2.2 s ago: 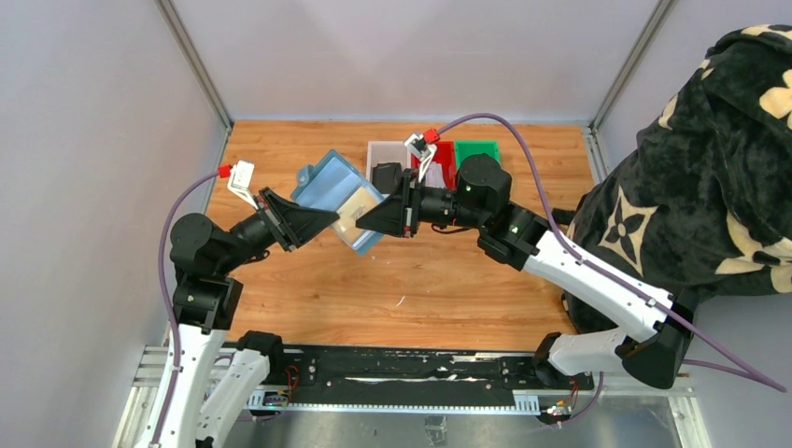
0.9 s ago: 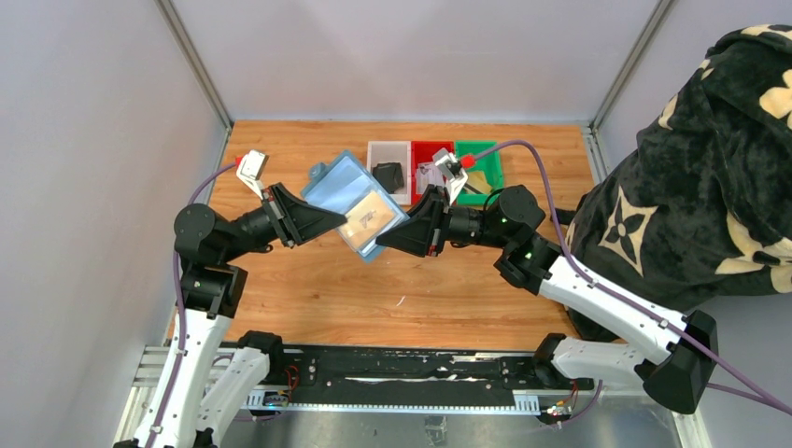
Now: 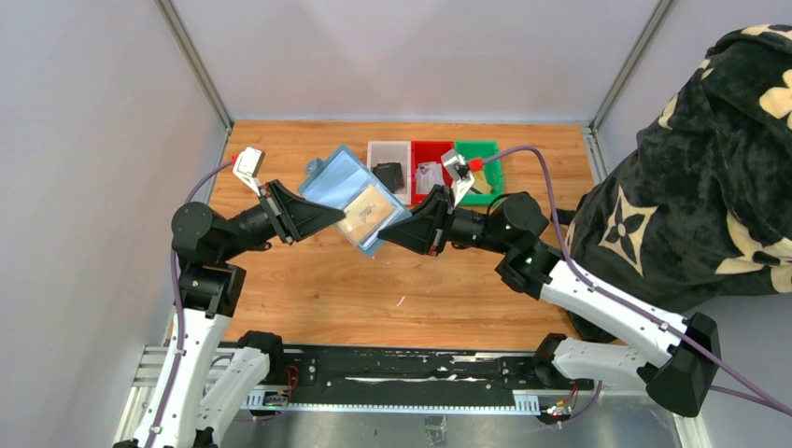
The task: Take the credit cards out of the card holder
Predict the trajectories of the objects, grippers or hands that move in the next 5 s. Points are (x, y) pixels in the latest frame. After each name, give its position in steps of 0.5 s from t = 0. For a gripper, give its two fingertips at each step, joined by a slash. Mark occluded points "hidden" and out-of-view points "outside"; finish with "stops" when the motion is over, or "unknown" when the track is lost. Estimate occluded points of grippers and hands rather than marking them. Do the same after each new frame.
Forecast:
blue card holder: (354, 200) (347, 191) (347, 197) (353, 199) (345, 199) (326, 206) (334, 222) (345, 244) (351, 259) (354, 259) (358, 255)
gold credit card: (365, 214) (362, 207) (363, 215) (365, 213) hidden hidden (328, 225) (325, 242) (336, 258) (339, 257) (340, 253)
robot's left gripper: (343, 212)/(343, 212) (341, 209)/(341, 209) (339, 212)/(339, 212) (341, 215)/(345, 224) (307, 193)/(334, 225) (312, 214)/(340, 246) (294, 206)/(329, 234) (298, 213)/(330, 245) (338, 240)/(349, 275) (344, 251)/(345, 259) (341, 251)/(341, 252)
robot's right gripper: (379, 231)/(379, 229) (373, 220)/(374, 218) (362, 217)/(363, 216) (360, 211)/(360, 211) (360, 207)/(361, 207) (333, 209)/(334, 209) (345, 224)/(345, 224) (351, 251)/(351, 250) (365, 261)/(365, 260) (367, 259)/(368, 258) (363, 250)/(363, 249)

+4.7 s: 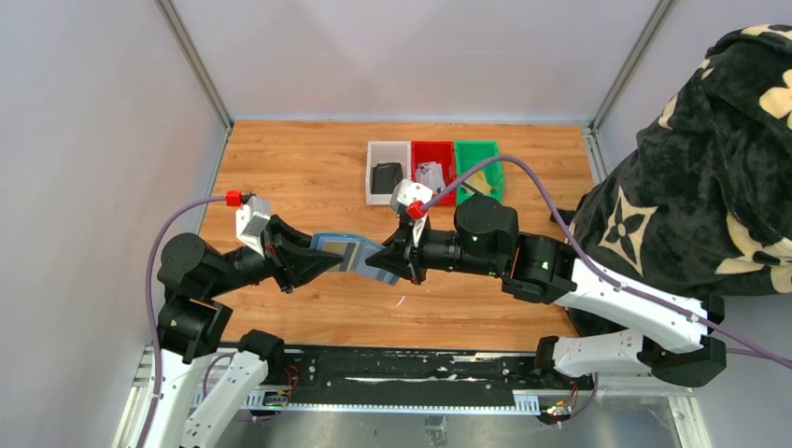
blue card holder: (355, 257) (360, 254) (365, 251) (366, 245) (363, 233) (360, 225) stops
gold credit card: (338, 255) (341, 252) (344, 249) (346, 244) (345, 234) (344, 227) (344, 226) (348, 230) (350, 231) (353, 231) (373, 223)
robot's left gripper: (341, 249)/(342, 255) (344, 249)/(344, 251) (350, 252)/(350, 253) (353, 240)/(353, 241) (349, 226)/(350, 226) stops
robot's right gripper: (366, 257)/(367, 257) (364, 250)/(364, 249) (371, 261)/(372, 244) (403, 207)/(411, 191) (374, 245)/(376, 233) (361, 246)/(363, 239) (354, 239)/(354, 238) (359, 244)/(359, 244) (362, 245)/(362, 244) (355, 235)/(355, 235) (370, 234)/(370, 234)

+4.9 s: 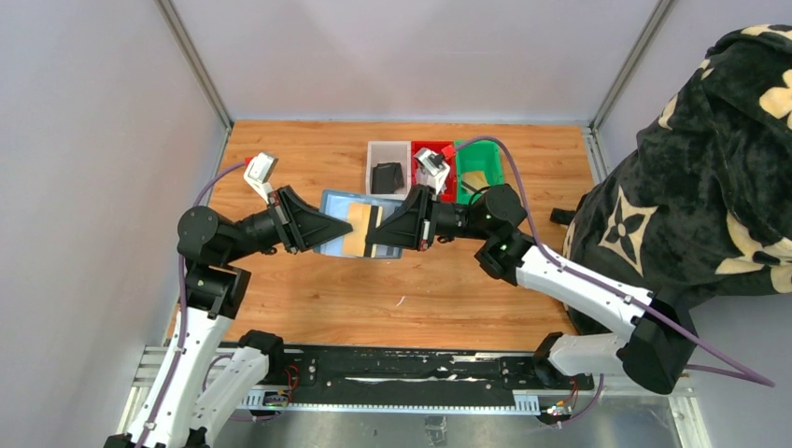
gold credit card: (363, 230) (413, 198) (458, 172) (476, 178) (472, 182) stops
robot's right gripper: (366, 236)/(366, 236) (424, 187)/(424, 187) (462, 177)/(462, 177) (477, 165)/(477, 165) (469, 177)/(469, 177) (472, 171)/(482, 171) (428, 180)/(439, 173) (419, 243)/(414, 224) (408, 243)/(406, 236) (404, 244)/(402, 237) (400, 243)/(400, 241)

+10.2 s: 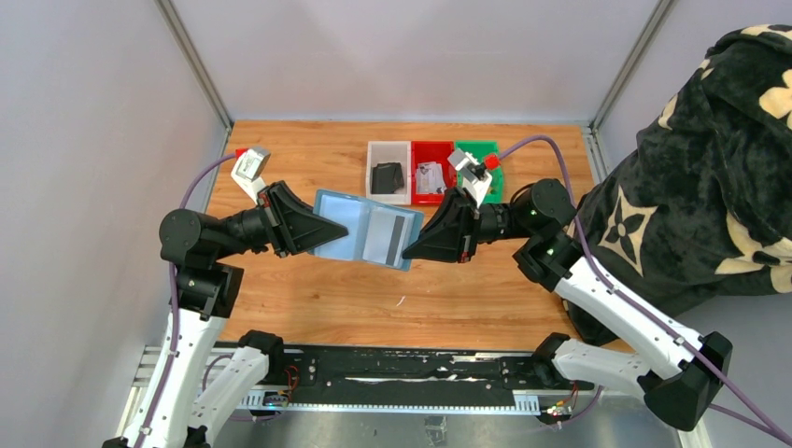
robot's right gripper: (402, 253)/(402, 251) (399, 245)/(398, 242) (387, 245)/(386, 239) (378, 246)/(378, 237) (393, 264)/(391, 252) (396, 267)/(394, 260) (392, 264)/(392, 262) (386, 248)/(386, 242) (389, 249)/(389, 242) (398, 266)/(396, 259) (397, 265)/(396, 262)

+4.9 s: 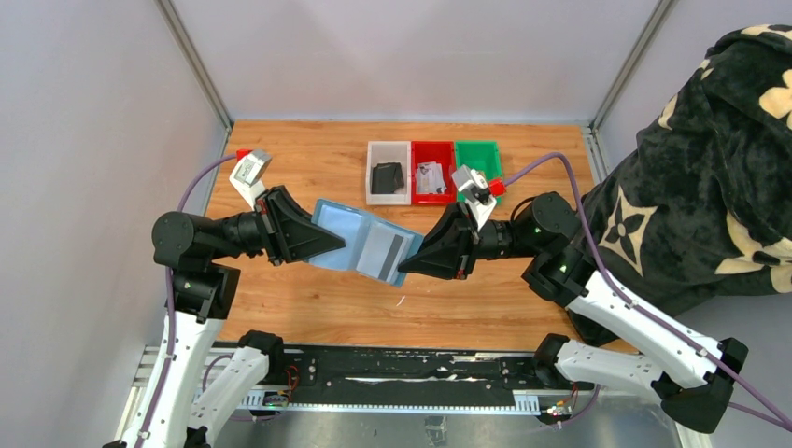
blue card holder: (365, 241) (364, 240) (364, 240) (363, 238) (360, 235) (360, 234) (361, 238) (352, 242) (339, 247) (340, 240) (357, 251)
robot's left gripper: (345, 239)/(344, 240) (344, 239)/(344, 240) (344, 239)/(344, 240) (344, 239)/(344, 240) (343, 238)/(343, 239) (343, 236)/(342, 237) (344, 237)/(344, 238) (341, 224)/(346, 252) (337, 230)/(347, 262) (340, 244)/(347, 278) (342, 248)/(346, 266)
robot's right gripper: (397, 266)/(397, 262) (397, 263)/(396, 258) (398, 265)/(397, 258) (391, 260)/(391, 254) (388, 253)/(388, 248) (384, 260)/(383, 250) (375, 256)/(374, 243) (350, 241)/(351, 240) (362, 242)/(363, 241) (369, 234)/(370, 232) (377, 251)/(378, 250)

